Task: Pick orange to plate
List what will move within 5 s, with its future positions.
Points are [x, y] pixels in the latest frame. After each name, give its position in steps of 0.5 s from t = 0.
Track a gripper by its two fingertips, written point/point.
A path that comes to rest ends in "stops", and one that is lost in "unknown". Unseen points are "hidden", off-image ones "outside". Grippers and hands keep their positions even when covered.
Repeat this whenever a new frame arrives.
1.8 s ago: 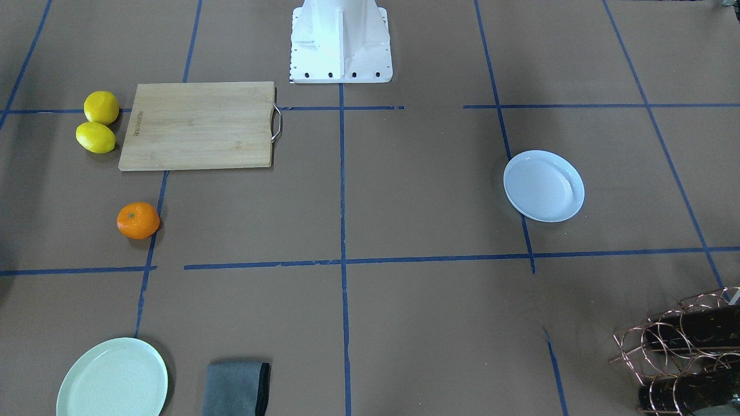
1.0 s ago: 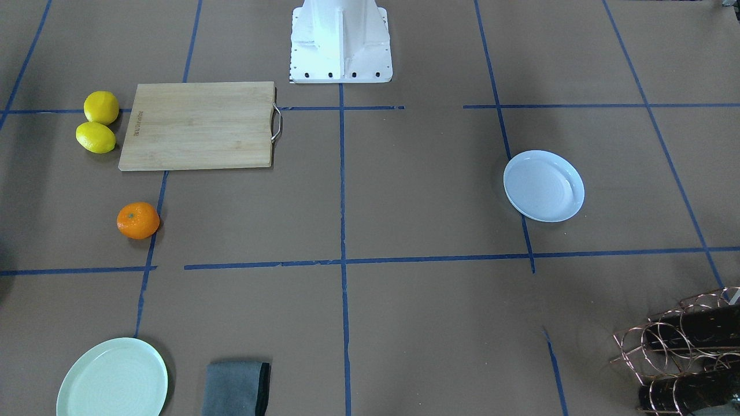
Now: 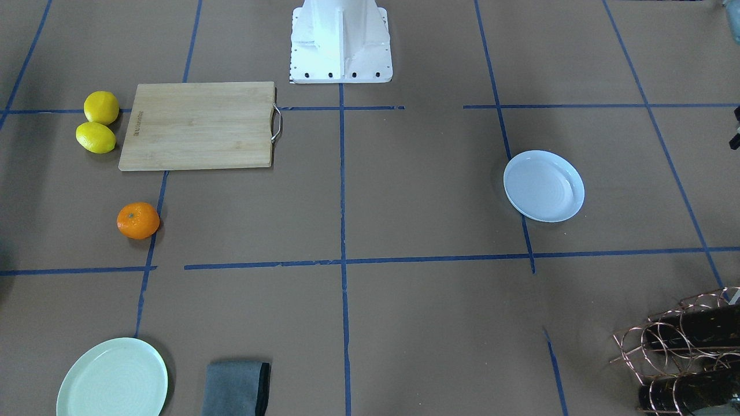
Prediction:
pale blue plate: [543, 186] [543, 186] [543, 186] [542, 186] [542, 186] [526, 187] [461, 193] [395, 199] [362, 200] [342, 199] [342, 199]
right gripper: [732, 147]/[739, 148] [662, 165]/[683, 168] [610, 179]/[637, 182] [596, 182]/[615, 185] [583, 185]/[594, 187] [558, 189]/[563, 191] [496, 195]/[501, 196] [435, 200]/[439, 202] [400, 201]/[406, 202] [379, 200]/[386, 201] [427, 195]/[451, 201]

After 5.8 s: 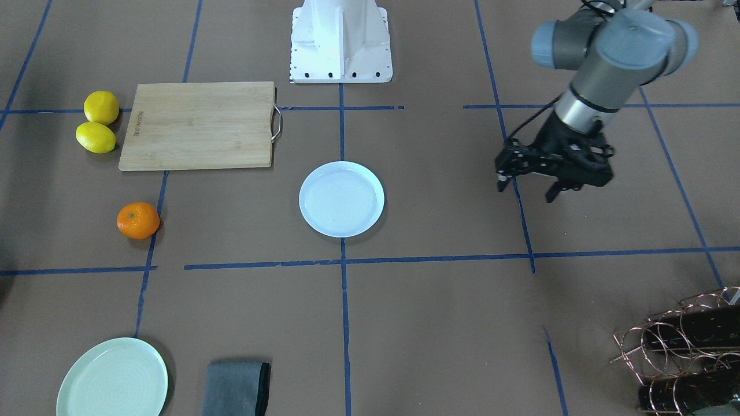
orange: [138, 221] [138, 221] [138, 221] [138, 221] [138, 221] [138, 221] [170, 215] [217, 206] [300, 194] [337, 190] [341, 192]
left gripper: outside outside [82, 205]/[136, 188] [93, 214]/[145, 198] [107, 226]/[156, 211] [116, 230]/[160, 216] [150, 224]/[192, 212] [197, 214]/[238, 204] [281, 199]/[320, 196] [319, 193]/[357, 192] [321, 196]/[359, 195]

